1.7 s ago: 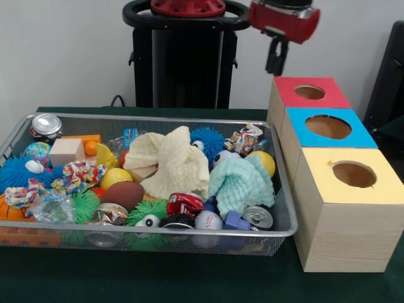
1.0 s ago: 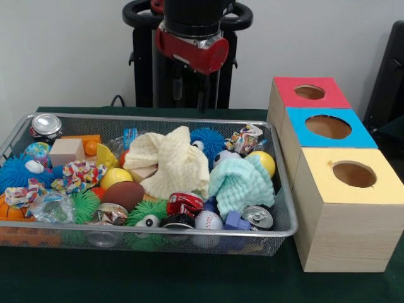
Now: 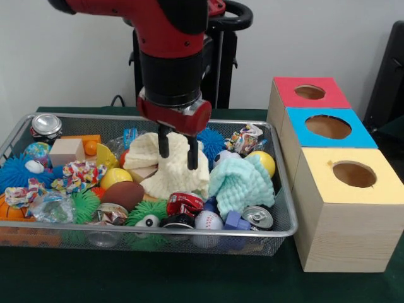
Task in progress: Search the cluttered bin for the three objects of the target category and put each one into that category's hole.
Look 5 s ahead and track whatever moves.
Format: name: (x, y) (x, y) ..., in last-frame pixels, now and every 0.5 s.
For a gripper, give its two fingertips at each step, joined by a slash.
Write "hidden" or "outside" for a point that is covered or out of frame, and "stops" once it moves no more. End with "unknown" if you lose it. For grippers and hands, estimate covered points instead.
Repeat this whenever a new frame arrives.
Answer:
gripper: (185, 165)/(163, 156) (171, 177)/(149, 169) (172, 186)/(150, 180) (157, 193)/(137, 187) (162, 192)/(141, 186) (163, 175)/(141, 169) (163, 130)/(138, 123) (157, 137)/(132, 131) (123, 174)/(99, 168) (116, 222)/(92, 216) (116, 232)/(92, 227)

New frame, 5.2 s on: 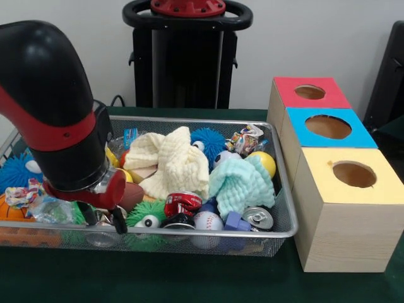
green spiky puffer ball with eyes: (80, 213) (80, 213) (80, 213) (80, 213) (80, 213) (75, 213) (77, 214) (77, 217) (84, 210) (102, 180) (139, 143)
crushed clear plastic bottle: (52, 208) (52, 208) (52, 208) (52, 208) (52, 208) (25, 208) (26, 206) (37, 208) (43, 208) (59, 208) (56, 207)
crumpled colorful wrapper: (25, 194) (25, 194) (25, 194) (25, 194) (25, 194) (18, 191) (10, 191) (13, 194) (23, 189) (39, 193) (42, 193)
crumpled colorful wrapper: hidden hidden (80, 176) (80, 176) (80, 176) (80, 177) (80, 177) (85, 176) (86, 174) (86, 175) (87, 179)
crushed gold can: (106, 225) (106, 224) (106, 224) (106, 224) (106, 224) (106, 224) (106, 224) (106, 225) (109, 223) (121, 210) (103, 219)
small orange basketball: (13, 209) (13, 209) (13, 209) (13, 209) (13, 209) (8, 210) (4, 210) (4, 211) (6, 208) (15, 208) (15, 208)
gripper: (115, 231)/(92, 227) (101, 226)/(101, 226) (148, 200)/(145, 200) (171, 194)/(144, 194) (108, 208)/(83, 205) (77, 209)/(51, 208) (74, 220)/(49, 221) (72, 228)/(56, 228) (72, 223)/(72, 223) (99, 182)/(98, 182) (133, 140)/(132, 140)

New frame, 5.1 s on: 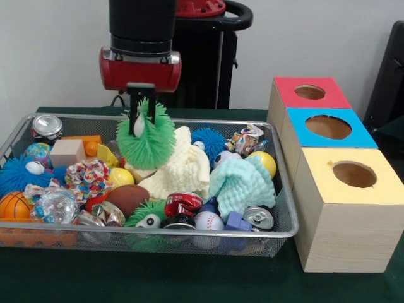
green spiky puffer ball with eyes: (146, 135) (158, 156) (166, 181) stops
gripper: (141, 133)/(140, 133) (153, 127)/(125, 126) (115, 139)/(89, 138) (68, 163)/(43, 160) (55, 180)/(30, 177) (65, 189)/(38, 186) (70, 213)/(41, 210) (70, 234)/(40, 232) (72, 230)/(42, 227) (75, 205)/(46, 203) (41, 209)/(14, 206)

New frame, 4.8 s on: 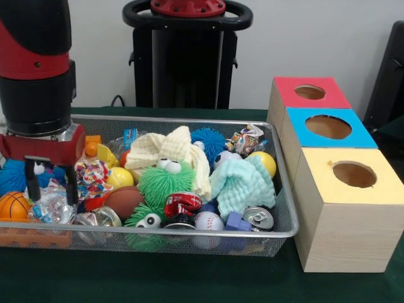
crushed clear plastic bottle: (53, 206) (55, 206) (72, 204) (89, 194) (94, 190) (93, 190) (92, 190) (89, 190) stops
crumpled colorful wrapper: (43, 194) (43, 194) (44, 199) (53, 202) (62, 201) (62, 204) (57, 205) (53, 205) stops
crumpled colorful wrapper: (88, 179) (88, 179) (92, 176) (95, 174) (96, 172) (95, 172) (94, 172) (92, 170) stops
crushed gold can: (98, 224) (98, 224) (103, 225) (106, 225) stops
gripper: (66, 203)/(38, 200) (34, 210)/(8, 206) (42, 214)/(16, 211) (64, 215)/(38, 213) (85, 212)/(60, 211) (84, 211)/(59, 210) (70, 212)/(70, 212) (77, 199)/(77, 199) (117, 149)/(117, 149) (151, 127)/(123, 125) (134, 131)/(107, 129)

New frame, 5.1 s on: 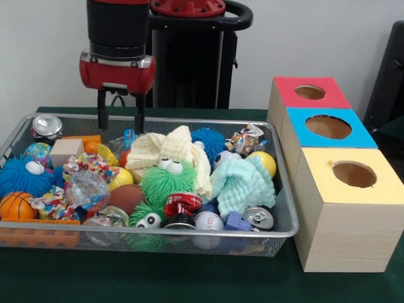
crumpled colorful wrapper: (53, 205) (53, 205) (53, 205) (53, 205) (54, 207) (58, 208) (60, 210) (60, 207) (55, 203) stops
gripper: (129, 133)/(102, 130) (112, 145)/(86, 142) (70, 175)/(45, 171) (47, 200)/(23, 195) (65, 221)/(42, 218) (62, 221)/(43, 218) (54, 222)/(54, 222) (62, 209)/(62, 209) (86, 172)/(86, 172) (115, 140)/(93, 138) (114, 138)/(83, 135)

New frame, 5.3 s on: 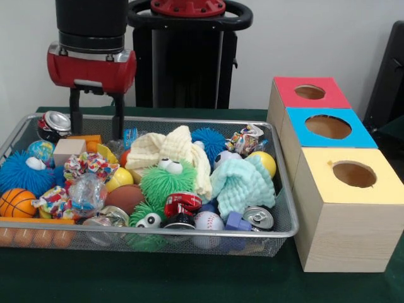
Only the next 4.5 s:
crushed clear plastic bottle: (87, 194) (87, 194) (87, 194) (87, 194) (87, 195) (79, 203) (79, 205) (82, 205) (81, 208) (84, 205)
crumpled colorful wrapper: (55, 203) (55, 203) (55, 203) (55, 203) (54, 204) (52, 199) (53, 199) (64, 188) (76, 176) (51, 197)
crumpled colorful wrapper: (91, 169) (91, 169) (91, 169) (91, 169) (89, 169) (86, 176) (87, 178) (100, 170) (116, 160) (128, 157)
yellow toy banana: (47, 206) (47, 206) (47, 206) (47, 206) (47, 206) (40, 195) (41, 196) (58, 177) (80, 147) (98, 110)
multicolored spiky caterpillar toy: (78, 188) (78, 188) (78, 188) (78, 188) (78, 188) hidden hidden hidden (78, 184) (91, 166)
gripper: (107, 138)/(76, 135) (102, 141)/(73, 138) (81, 161)/(54, 157) (68, 173)/(44, 170) (73, 183)/(50, 180) (62, 208)/(40, 205) (53, 215)/(42, 213) (57, 211)/(46, 209) (87, 160)/(76, 159) (105, 123)/(93, 121)

